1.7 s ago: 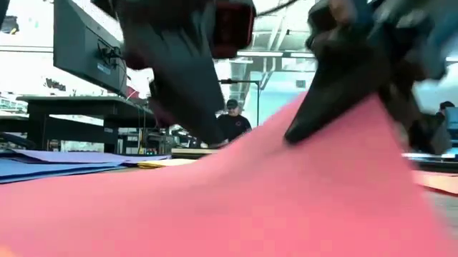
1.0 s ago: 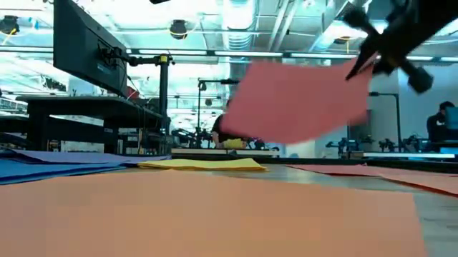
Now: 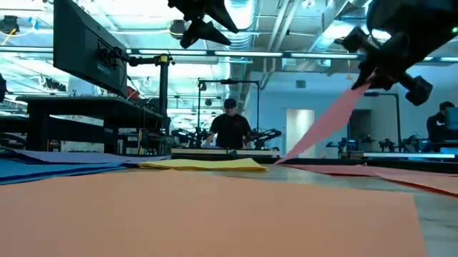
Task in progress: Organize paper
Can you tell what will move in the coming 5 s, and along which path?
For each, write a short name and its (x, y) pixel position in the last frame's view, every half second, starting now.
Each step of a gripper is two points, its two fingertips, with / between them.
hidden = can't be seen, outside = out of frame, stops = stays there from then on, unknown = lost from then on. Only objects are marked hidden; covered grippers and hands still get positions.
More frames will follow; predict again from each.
pink paper sheet: (327, 125) (335, 139) (344, 152) (354, 163) (363, 159) (353, 159) (347, 168) (347, 168) (363, 169) (377, 170) (378, 170)
left gripper: (238, 32)/(230, 44) (237, 42)/(230, 54) (236, 53)/(230, 64) (235, 62)/(231, 73) (230, 73)/(227, 81) (207, 91)/(204, 92) (196, 94)/(193, 95) (191, 88)/(188, 88) (189, 84)/(186, 85) (192, 84)/(189, 84) (192, 84)/(190, 84)
right gripper: (351, 89)/(356, 89) (364, 111)/(375, 110) (377, 133)/(394, 131) (388, 145)/(411, 143) (381, 120)/(402, 118) (346, 108)/(354, 107) (359, 106)/(365, 105) (299, 149)/(303, 149) (288, 167)/(291, 166) (307, 167)/(311, 166) (323, 137)/(333, 136)

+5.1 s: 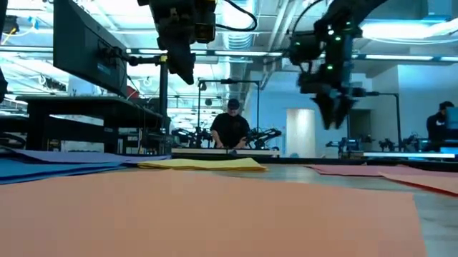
pink paper sheet: (378, 170) (378, 170) (378, 170) (378, 170) (360, 169) (333, 169) stops
left gripper: (192, 84)/(190, 84) (192, 87)/(190, 88) (193, 88)/(190, 89) (195, 87)/(192, 88) (200, 86)/(196, 87) (205, 89)/(202, 89) (212, 115)/(209, 115) (225, 140)/(222, 140) (239, 151)/(235, 151) (253, 165)/(249, 166) (253, 172)/(248, 173)
right gripper: (326, 129)/(337, 128) (311, 133)/(328, 141) (351, 153)/(367, 153) (355, 175)/(371, 175) (324, 161)/(343, 162) (321, 150)/(338, 154) (368, 151)/(383, 151) (383, 151)/(397, 151) (379, 156)/(396, 160) (393, 168)/(410, 170) (391, 171)/(411, 176)

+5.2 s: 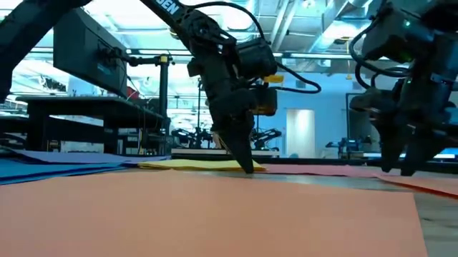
pink paper sheet: (333, 169) (331, 169) (331, 169) (331, 169) (331, 169) (331, 169) (331, 169) (331, 169) (344, 170) (352, 170) (358, 170)
left gripper: (253, 172)/(248, 173) (253, 172)/(248, 173) (238, 146)/(234, 146) (222, 120)/(218, 120) (216, 114)/(213, 115) (219, 119)/(216, 120) (233, 144)/(229, 144) (231, 157)/(225, 158) (225, 144)/(220, 144) (225, 128)/(220, 129) (225, 113)/(221, 115)
right gripper: (386, 171)/(406, 176) (390, 159)/(410, 164) (370, 151)/(388, 159) (350, 145)/(367, 155) (350, 146)/(368, 157) (345, 148)/(367, 158) (357, 158)/(378, 167) (334, 153)/(351, 163) (366, 166)/(380, 172) (363, 151)/(374, 154) (348, 126)/(355, 130)

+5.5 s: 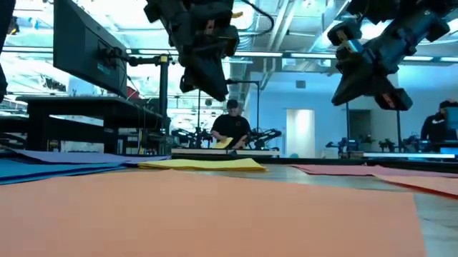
pink paper sheet: (364, 170) (364, 170) (364, 170) (364, 170) (366, 170) (372, 171) (371, 171) (372, 171) (376, 171) (379, 171) (383, 171)
left gripper: (226, 99)/(222, 101) (242, 101)/(237, 104) (269, 131)/(263, 134) (296, 170)/(288, 173) (300, 170)/(293, 173) (317, 169)/(312, 170) (316, 167)/(312, 169) (306, 172)/(301, 173) (312, 172)/(307, 173) (318, 173)/(313, 174) (333, 173)/(329, 174)
right gripper: (333, 102)/(337, 105) (336, 94)/(341, 94) (378, 116)/(383, 115) (433, 151)/(439, 151) (438, 158)/(445, 158) (438, 164)/(444, 164) (431, 170)/(437, 170) (435, 166)/(441, 166) (438, 168)/(444, 168) (441, 170)/(447, 170) (432, 174)/(438, 174)

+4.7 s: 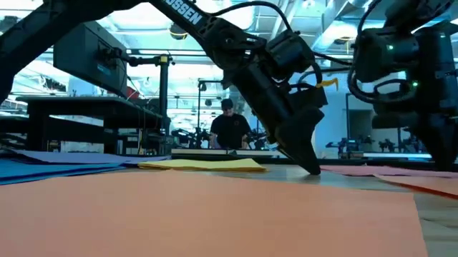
left gripper: (320, 173)/(315, 174) (342, 173)/(338, 174) (347, 174)/(342, 175) (348, 174)/(343, 175) (350, 174)/(345, 175) (351, 173)/(346, 175) (351, 173)/(347, 175) (352, 172)/(348, 174) (353, 171)/(348, 173) (354, 168)/(349, 170) (350, 160)/(346, 162)
right gripper: (442, 171)/(448, 171) (425, 176)/(431, 176) (414, 176)/(419, 176) (396, 168)/(401, 168) (393, 174)/(399, 174) (391, 171)/(397, 171) (409, 167)/(415, 167) (394, 169)/(399, 169) (378, 171)/(383, 171) (373, 171)/(378, 171) (369, 164)/(374, 164)

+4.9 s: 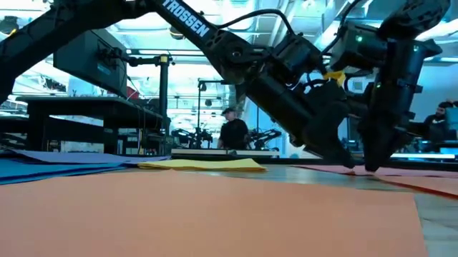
left gripper: (354, 166)/(350, 168) (333, 141)/(330, 143) (271, 118)/(269, 119) (225, 101)/(223, 102) (210, 98)/(207, 99) (206, 99)/(203, 99) (206, 99)/(203, 100) (207, 100)/(204, 101) (202, 107)/(200, 108) (200, 111)/(197, 112) (200, 111)/(198, 112)
right gripper: (369, 171)/(374, 171) (370, 142)/(375, 142) (338, 140)/(344, 142) (304, 144)/(310, 147) (287, 159)/(291, 160) (302, 165)/(305, 165) (307, 161)/(310, 161) (307, 157)/(310, 157) (311, 163)/(315, 163) (311, 161)/(315, 161) (305, 149)/(308, 149)

